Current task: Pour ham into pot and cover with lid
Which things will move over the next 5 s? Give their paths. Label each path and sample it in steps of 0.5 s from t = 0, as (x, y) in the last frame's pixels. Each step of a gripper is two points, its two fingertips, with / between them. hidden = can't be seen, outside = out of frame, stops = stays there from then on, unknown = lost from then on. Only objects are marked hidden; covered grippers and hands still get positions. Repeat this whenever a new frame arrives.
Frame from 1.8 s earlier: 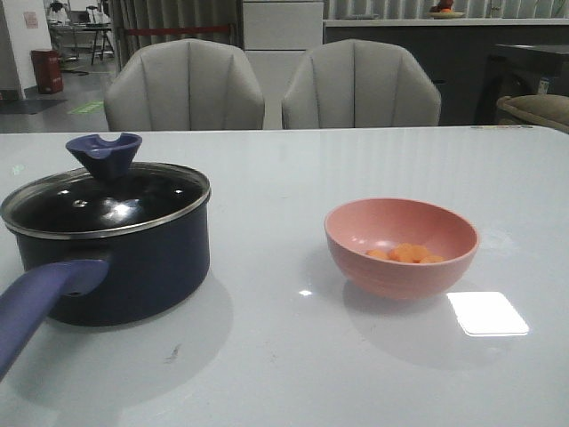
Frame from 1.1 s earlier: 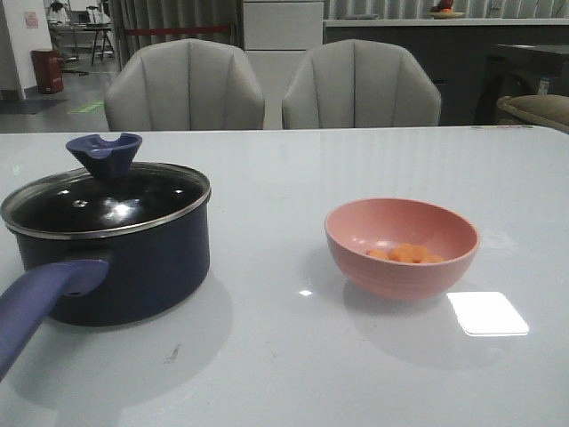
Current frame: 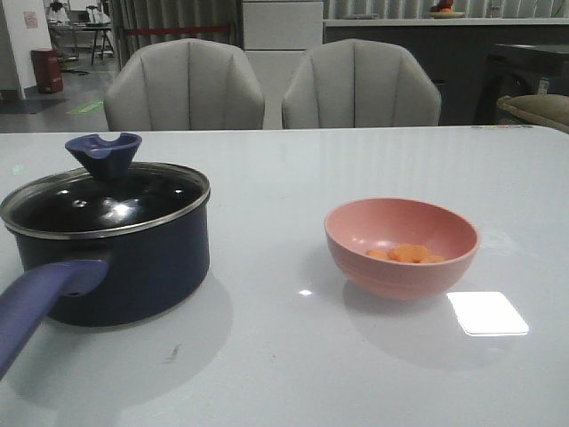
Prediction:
glass lid with blue knob: (106, 192) (106, 192) (106, 192) (106, 192) (106, 192) (106, 192) (106, 192) (107, 176) (44, 133) hidden hidden
robot's left gripper: outside outside outside (14, 154)/(89, 136) (122, 153)/(191, 150) (146, 189)/(212, 189) (156, 199)/(205, 199) (157, 183)/(205, 183) (86, 133)/(136, 140) outside outside

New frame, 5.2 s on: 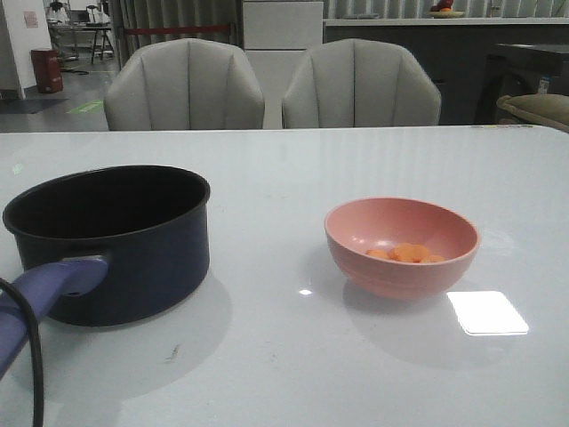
pink bowl: (402, 247) (402, 247) (402, 247) (402, 247) (402, 247) (402, 247) (402, 247) (402, 247) (400, 238) (397, 219) (393, 199)
orange ham slices: (405, 255) (405, 255) (405, 255) (405, 255) (405, 255) (405, 255) (405, 255) (405, 255) (404, 246) (401, 227) (398, 208)
robot's right gripper: outside outside outside outside outside outside outside outside (470, 165)/(527, 169) (446, 215)/(468, 217) (444, 202)/(462, 203)

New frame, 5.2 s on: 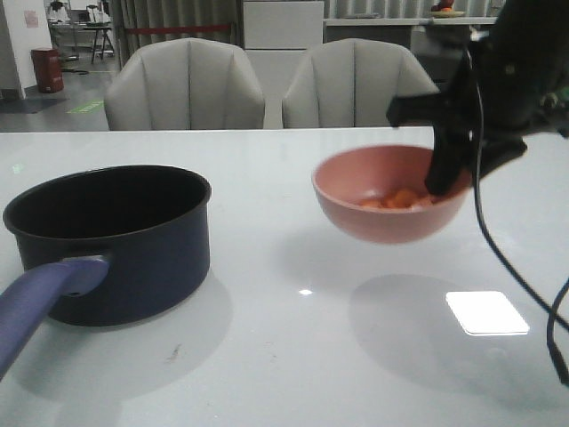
pink bowl: (392, 193) (230, 101) (124, 92) (102, 72) (96, 94) (98, 96) (102, 93) (107, 91) (169, 98) (230, 105) (316, 123)
orange ham slices: (397, 202) (235, 123) (132, 132) (120, 123) (126, 147) hidden hidden hidden hidden hidden hidden
robot's right gripper: (429, 150)/(447, 151) (247, 48)/(266, 50) (181, 20)/(198, 19) outside (137, 0)/outside (105, 35)/(111, 15) (107, 2)/outside (141, 9)/outside outside (155, 17)/(174, 16) (367, 76)/(382, 75)

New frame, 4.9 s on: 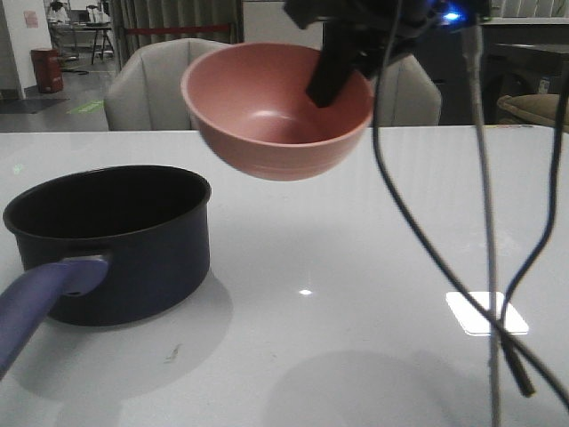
pink bowl: (277, 110) (437, 164) (431, 226) (428, 237) (426, 246) stops
robot's right gripper: (319, 65)/(335, 64) (476, 129)/(493, 129) (470, 191)/(488, 192) (469, 162)/(507, 161) outside outside stops

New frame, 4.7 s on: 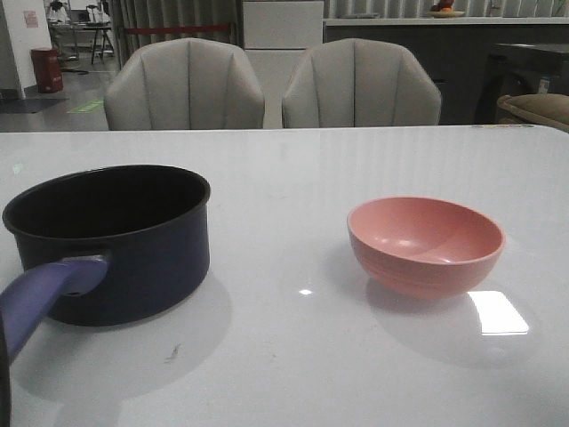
glass lid with blue knob: hidden hidden hidden hidden (4, 135) (78, 169) (99, 179) (102, 180) (105, 185) (106, 192) (106, 192)
robot's left gripper: outside outside outside outside (5, 168)/(54, 163) (138, 186)/(182, 184) (152, 199)/(196, 195) (152, 198)/(198, 195) (159, 200)/(206, 196) (160, 200)/(215, 193) (154, 155)/(210, 148)

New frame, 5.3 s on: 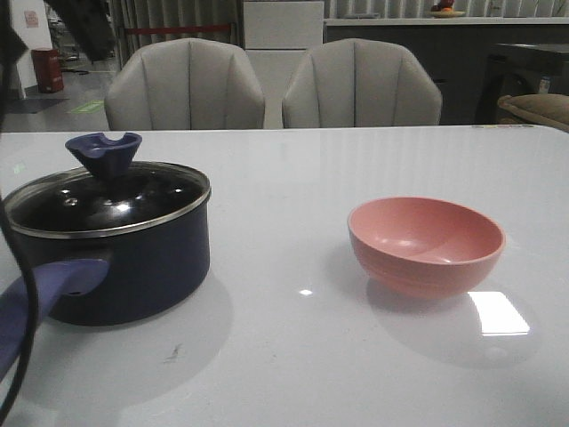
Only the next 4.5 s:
robot's left gripper: (96, 113)/(159, 106) outside outside stops

